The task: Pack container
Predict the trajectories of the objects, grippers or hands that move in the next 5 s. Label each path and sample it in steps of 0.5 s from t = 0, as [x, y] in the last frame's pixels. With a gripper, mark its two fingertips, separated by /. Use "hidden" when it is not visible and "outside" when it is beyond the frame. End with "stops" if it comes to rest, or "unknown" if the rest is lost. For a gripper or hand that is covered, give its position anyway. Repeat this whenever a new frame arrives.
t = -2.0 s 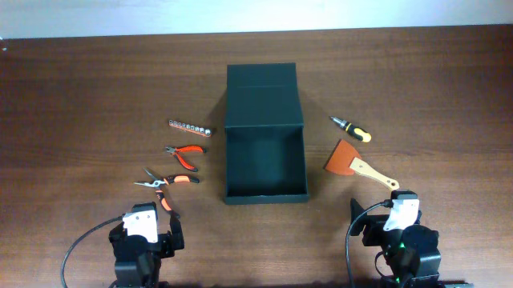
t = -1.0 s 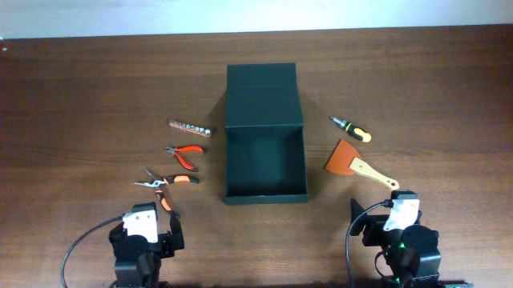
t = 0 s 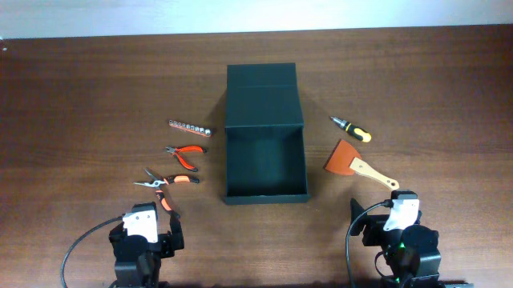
robot's right gripper: [353, 201]/[391, 200] [365, 178]/[410, 177] [361, 157]/[405, 148] [353, 167]/[391, 155] [344, 179]/[376, 163] [353, 178]/[385, 168] [352, 177]/[382, 167] [362, 175]/[377, 171] [366, 178]/[374, 177] [355, 182]/[360, 181] [355, 182]/[359, 181]

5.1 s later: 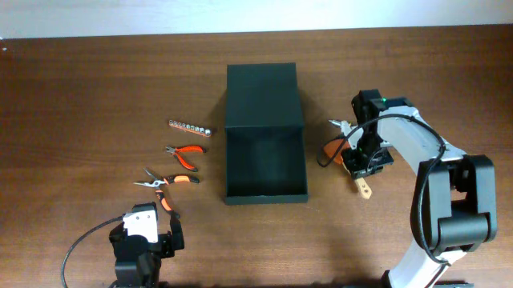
orange scraper with wooden handle: [349, 165] [349, 159] [349, 158] [343, 134] [306, 147] [269, 161] [262, 166] stops
yellow and black screwdriver: [350, 126] [351, 124] [351, 124] hidden hidden [352, 107] stops
robot's right gripper: [355, 178]/[359, 177] [355, 170]/[358, 170] [355, 169]/[358, 169] [350, 146]/[352, 145] [284, 171]/[285, 170] [276, 171]/[277, 170] [272, 175]/[279, 168] [265, 162]/[293, 138] [342, 70]/[383, 65] [335, 102]/[366, 89] [345, 114]/[373, 99]

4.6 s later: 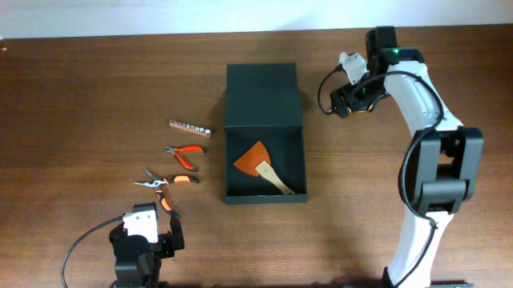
yellow and black screwdriver: [352, 107] [352, 108] [352, 109] [352, 109] [351, 111] [349, 115] [347, 118] [326, 122] [293, 143] [270, 164] [271, 165]
robot's right gripper: [335, 111]/[363, 97] [349, 114]/[377, 100] [349, 120]/[375, 105] [347, 117]/[372, 102] [348, 119]/[368, 106] [348, 125]/[355, 121] [349, 129]/[354, 126] [345, 108]/[350, 105] [299, 164]/[302, 159] [278, 177]/[282, 172] [277, 178]/[282, 173]

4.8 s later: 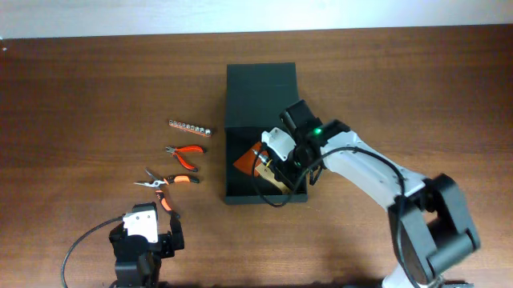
robot's left gripper: [130, 219]/[171, 213] [130, 219]/[171, 213] [130, 219]/[171, 213] [130, 219]/[171, 213] [130, 219]/[171, 213] [130, 219]/[171, 213] [126, 216]/[169, 212] [141, 177]/[183, 171] [153, 202]/[184, 177] [160, 223]/[183, 197] [156, 225]/[172, 202]
robot's right gripper: [278, 177]/[282, 173] [271, 184]/[287, 168] [265, 174]/[285, 151] [334, 212]/[367, 181] [342, 236]/[380, 208] stops

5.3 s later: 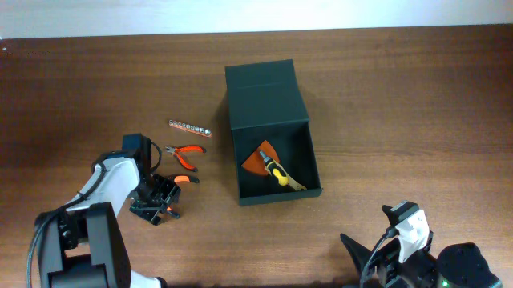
orange and black long-nose pliers: [167, 188] [166, 187] [163, 186] [198, 166] [234, 152] [267, 157] [269, 165] [270, 172] stops
robot's left gripper: [161, 220]/[172, 202] [168, 207]/[171, 202] [169, 205]/[171, 202] [178, 180]/[180, 177] [249, 162]/[251, 159] [271, 172]/[273, 170] [273, 176]/[275, 174] [276, 183]/[279, 179] [231, 182]/[258, 154] [144, 187]/[166, 150] [160, 191]/[179, 162]

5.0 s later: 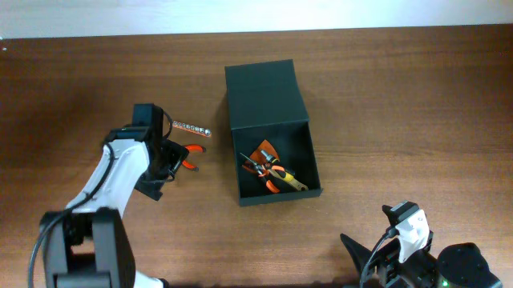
small red cutting pliers: [186, 155] [186, 150] [186, 151] [186, 153] [185, 156] [187, 153] [212, 135] [260, 150] [273, 162] [272, 167] [272, 170]
robot's left gripper: [160, 191]/[179, 162] [169, 178]/[188, 152] [171, 174]/[189, 148] [180, 172]/[190, 157] [185, 175]/[187, 172] [185, 172]/[187, 170] [212, 152]/[214, 150] [269, 169]/[271, 167] [272, 186]/[275, 184] [272, 185]/[280, 177] [242, 152]/[268, 120]

